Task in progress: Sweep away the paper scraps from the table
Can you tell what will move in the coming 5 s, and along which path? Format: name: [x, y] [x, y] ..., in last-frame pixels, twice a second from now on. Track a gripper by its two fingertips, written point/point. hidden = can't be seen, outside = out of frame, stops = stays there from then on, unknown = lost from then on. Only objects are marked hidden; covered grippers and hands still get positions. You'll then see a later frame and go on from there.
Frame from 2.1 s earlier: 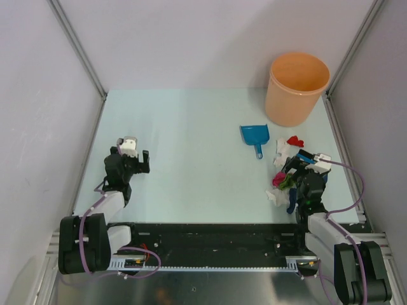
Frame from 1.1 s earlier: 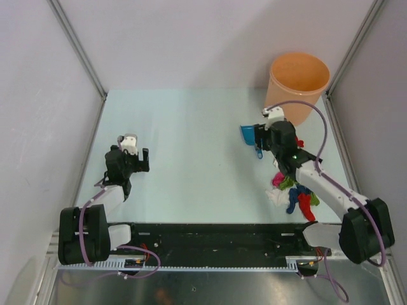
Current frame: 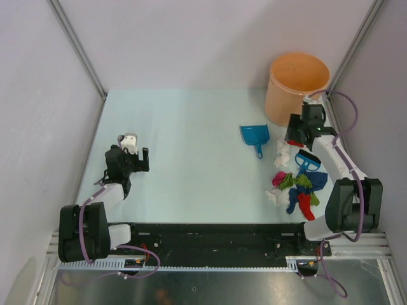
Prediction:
blue hand brush: [307, 163] [307, 163] [308, 164] [309, 161] [313, 153] [292, 136] [262, 126] [239, 127] [236, 125] [222, 122] [194, 118]
small red paper scrap: [295, 142] [295, 142] [295, 142] [295, 142] hidden hidden [317, 152] [317, 152] [317, 152] [317, 152] hidden
robot's left gripper: [126, 156]/[147, 157] [126, 156]/[147, 157] [126, 156]/[147, 157] [126, 156]/[146, 157] [126, 156]/[147, 157] [137, 138]/[156, 143] [199, 128]/[211, 149] [217, 131]/[228, 146] [222, 136]/[222, 136] [208, 133]/[208, 133] [181, 133]/[181, 133]
robot's right gripper: [290, 137]/[305, 140] [296, 156]/[304, 159] [295, 157]/[301, 158] [299, 154]/[299, 154] [307, 143]/[307, 143] [309, 121]/[309, 121] [257, 115]/[257, 115] [243, 115]/[243, 115] [242, 114]/[242, 114] [230, 113]/[247, 122] [248, 152]/[267, 150]

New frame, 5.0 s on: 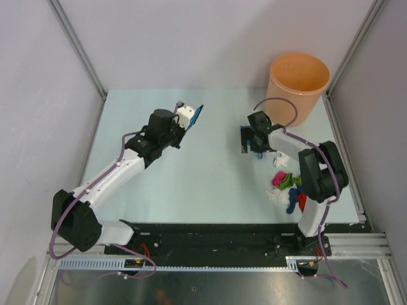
blue hand brush: [194, 118] [193, 118] [237, 134] [289, 154] [323, 177] [318, 191] [293, 166] [285, 156] [287, 174] [269, 184] [298, 146]
blue dustpan: [256, 138] [255, 138] [288, 120] [326, 100] [335, 113] [346, 119] [348, 119] [348, 118] [348, 118] [345, 117] [344, 116]
long red paper scrap: [306, 207] [306, 207] [306, 207] [306, 207] [306, 207] [306, 207] [311, 196] [312, 193] stops
white paper scrap: [282, 152] [282, 152] [282, 152] [282, 152] hidden [282, 150] [282, 142] [279, 137] [280, 135] [280, 135] hidden
white paper scrap: [278, 196] [278, 196] [278, 196] [278, 196] [278, 196] [278, 196] [277, 197] [276, 195] [272, 193] [261, 188] [250, 167]
pink paper scrap: [279, 179] [279, 179] [279, 179] [279, 179] [279, 179] [278, 179] [266, 171] [252, 164] [247, 162] hidden [242, 156]
green paper scrap: [287, 182] [287, 182] [287, 182] [287, 182] [287, 182] [286, 182] [271, 170] [249, 158] [240, 154] hidden hidden
long green paper scrap: [308, 189] [308, 189] [308, 189] [308, 189] [308, 189] [308, 189] [283, 165] [263, 156] hidden [257, 144] [254, 145]
narrow dark blue paper scrap: [294, 198] [294, 198] [294, 198] [294, 198] [294, 198] [294, 198] [290, 182] [282, 171] [275, 173] [269, 164] [268, 157]
wide dark blue paper scrap: hidden hidden hidden [315, 180] [315, 180] [316, 179] [303, 160] [293, 153] [289, 151] stops
robot's left gripper: [182, 133]/[182, 133] [181, 133]/[181, 133] [182, 133]/[182, 133] [260, 157]/[260, 158] [313, 176]/[313, 176] [304, 195]/[304, 195] [261, 159]/[261, 159] [253, 151]/[253, 151] [283, 190]/[283, 190] [253, 186]/[253, 186] [271, 149]/[271, 149]
robot's right gripper: [247, 151]/[267, 150] [257, 150]/[261, 150] [265, 133]/[266, 133] [315, 121]/[317, 121] [323, 136]/[326, 136] [332, 142]/[335, 143] [334, 143]/[337, 143] [334, 142]/[336, 143] stops

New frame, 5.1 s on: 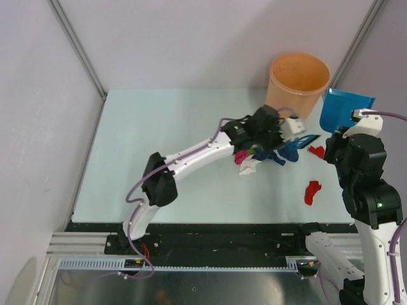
blue hand brush: [301, 142] [310, 149] [304, 150] [277, 152] [256, 152] [247, 135] [219, 133] [216, 160] [222, 178] [208, 154] [188, 129]
blue dustpan: [344, 116] [349, 114] [346, 114] [340, 112] [313, 117] [284, 144] [253, 183] [244, 198] [238, 187] [231, 177] [236, 154]
small red paper scrap: [317, 152] [317, 152] [315, 151] [296, 147] [289, 147] stops
white paper scrap: hidden [280, 135] [280, 135] [273, 136] [260, 139] [256, 139] stops
white paper scrap: [249, 165] hidden hidden hidden [235, 173] [230, 172] [230, 172] [231, 173] [233, 177] [230, 174] [235, 158]
pink paper scrap: [242, 156] [241, 155] [241, 154] hidden hidden [224, 154] [224, 153] [227, 151] stops
green paper scrap: hidden [236, 149] [236, 149] [234, 147] [230, 146] hidden [225, 144] [226, 143] stops
long green paper scrap: [254, 146] [256, 142] [256, 142] [254, 140] [249, 139] [245, 140] stops
narrow dark blue paper scrap: [268, 156] hidden hidden hidden [252, 161] [240, 158] [240, 157] [240, 157] [240, 157] [240, 157] hidden
wide dark blue paper scrap: [289, 152] [291, 149] [291, 151] [277, 153] [259, 157] [254, 159] stops
robot's left gripper: [281, 146]/[281, 146] [301, 141]/[301, 141] [293, 146]/[293, 146] [263, 148]/[263, 148] [235, 153]/[235, 153] [231, 137]/[231, 137] [198, 143]/[198, 143] [203, 159]/[203, 159] [207, 176]/[207, 176] [198, 157]/[198, 157] [173, 137]/[173, 137]
robot's right gripper: [332, 140]/[334, 140] [338, 138]/[340, 138] [331, 137]/[334, 137] [331, 136]/[333, 136] [305, 138]/[307, 138] [292, 158]/[294, 158] [260, 206]/[262, 205] [255, 212]/[257, 211] [248, 198]/[250, 197] [243, 197]/[245, 196] [247, 173]/[249, 173]

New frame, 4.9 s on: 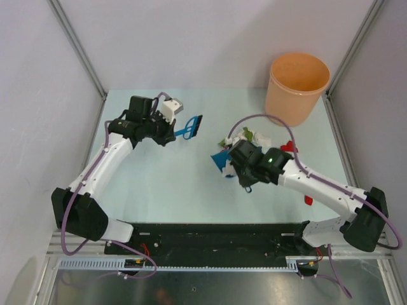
blue hand brush: [189, 128] [185, 130] [184, 133] [184, 135] [213, 134] [283, 126] [303, 129] [287, 145] [260, 153] [230, 152] [222, 137]
blue dustpan: [230, 165] [269, 98] [305, 57] [320, 48] [336, 35] [350, 38] [343, 48] [331, 54] [305, 65] [285, 96] [257, 158]
small red paper scrap: [289, 147] [289, 147] [289, 147] [289, 147] [289, 147] [289, 147] [289, 147] [289, 147] [280, 151] [250, 155] [232, 135]
white paper scrap: [256, 139] [256, 139] [256, 139] [256, 139] [256, 139] [256, 139] [256, 139] [256, 139] [249, 135] [246, 136] [244, 138]
white paper scrap: [230, 168] [265, 104] hidden hidden hidden hidden hidden hidden hidden hidden hidden
pink paper scrap: [229, 150] [229, 150] [229, 150] [229, 150] [229, 150] [229, 150] [229, 150] [229, 150] [228, 150] [201, 147] [206, 146]
green paper scrap: [228, 142] [228, 142] [228, 142] [228, 142] [228, 142] [228, 142] [228, 142] [228, 142] [228, 142] [216, 136] hidden
long green paper scrap: [245, 140] [245, 140] [245, 140] [245, 140] [245, 140] [245, 140] [245, 140] [245, 140] [243, 137] [229, 143] [222, 145]
narrow dark blue paper scrap: hidden [240, 157] [240, 157] [240, 157] [240, 157] [240, 157] hidden [240, 156] hidden hidden [218, 163]
wide dark blue paper scrap: [254, 158] [254, 158] [254, 158] [254, 158] [254, 158] [254, 158] [254, 158] [254, 156] hidden hidden [227, 159]
robot's left gripper: [175, 138]/[175, 138] [169, 138]/[169, 138] [169, 143]/[170, 143] [170, 144]/[170, 144] [180, 145]/[180, 145] [268, 132]/[268, 132] [287, 132]/[287, 132] [271, 150]/[271, 150] [244, 154]/[244, 154] [211, 152]/[211, 152] [203, 144]/[203, 144]
robot's right gripper: [243, 181]/[245, 180] [274, 119]/[276, 118] [318, 71]/[320, 70] [329, 71]/[329, 69] [345, 48]/[346, 46] [350, 65]/[353, 65] [340, 76]/[343, 75] [332, 80]/[334, 80] [310, 90]/[313, 89] [290, 119]/[292, 118] [266, 174]/[268, 174]

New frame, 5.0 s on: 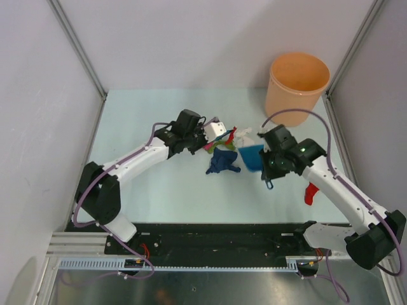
blue hand brush: [221, 137] [215, 147] [217, 158] [214, 167] [203, 148] [202, 147] [211, 159] [215, 165] [210, 157] [200, 146] [174, 129]
blue dustpan: [256, 161] [243, 190] [238, 188] [230, 179] [226, 182] [227, 183] [229, 180] [227, 177] [224, 172] [222, 166] [225, 156]
narrow dark blue paper scrap: [218, 163] [218, 163] [217, 169] [212, 184] [204, 179] [201, 174] [205, 176] stops
wide dark blue paper scrap: [227, 159] [227, 159] [227, 163] [223, 175] [217, 169] [217, 170] [220, 172] [222, 174] [221, 169] [220, 163] [224, 151]
robot's left gripper: [203, 144]/[203, 144] [200, 154]/[200, 155] [204, 165]/[204, 165] [198, 169]/[198, 169] [188, 154]/[188, 154] [184, 152]/[185, 152] [196, 163]/[196, 163] [200, 163]/[200, 163] [195, 155]/[195, 155] [190, 148]/[190, 148] [160, 141]/[161, 142]
robot's right gripper: [265, 177]/[267, 177] [253, 204]/[254, 204] [249, 200]/[250, 199] [241, 189]/[243, 188] [237, 192]/[239, 191] [242, 197]/[244, 196] [246, 194]/[247, 193] [239, 188]/[241, 187] [235, 184]/[237, 183] [234, 181]/[235, 179] [238, 173]/[240, 172]

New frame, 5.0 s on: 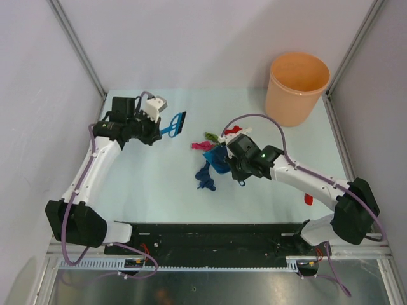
blue hand brush: [174, 126] [173, 154] [173, 157] [174, 158] [175, 158] [181, 160] [186, 161] [197, 166] [202, 172] [199, 169] [189, 145]
blue dustpan: [223, 161] [252, 104] [301, 50] [311, 55] [316, 36] [258, 87] [231, 173] [223, 201] [215, 195] [213, 190] [215, 183]
narrow dark blue paper scrap: [205, 177] [205, 177] [205, 177] [205, 177] [205, 177] [205, 177] [205, 177] [207, 176] [211, 188] [209, 187] [212, 181]
wide dark blue paper scrap: [221, 156] [251, 99] hidden hidden hidden hidden hidden hidden hidden hidden hidden
robot's left gripper: [161, 137]/[161, 137] [160, 164]/[160, 164] [159, 165]/[160, 166] [160, 166]/[160, 166] [160, 166]/[161, 166] [167, 167]/[167, 167] [171, 168]/[171, 168] [179, 168]/[179, 168] [189, 177]/[189, 177] [182, 173]/[183, 173] [174, 151]/[174, 151]
robot's right gripper: [236, 175]/[238, 174] [262, 122]/[264, 121] [307, 73]/[309, 72] [324, 71]/[324, 69] [336, 51]/[337, 50] [272, 92]/[275, 91] [246, 199]/[247, 197] [242, 217]/[243, 216] [231, 205]/[232, 204] [229, 201]/[230, 200] [230, 195]/[231, 193]

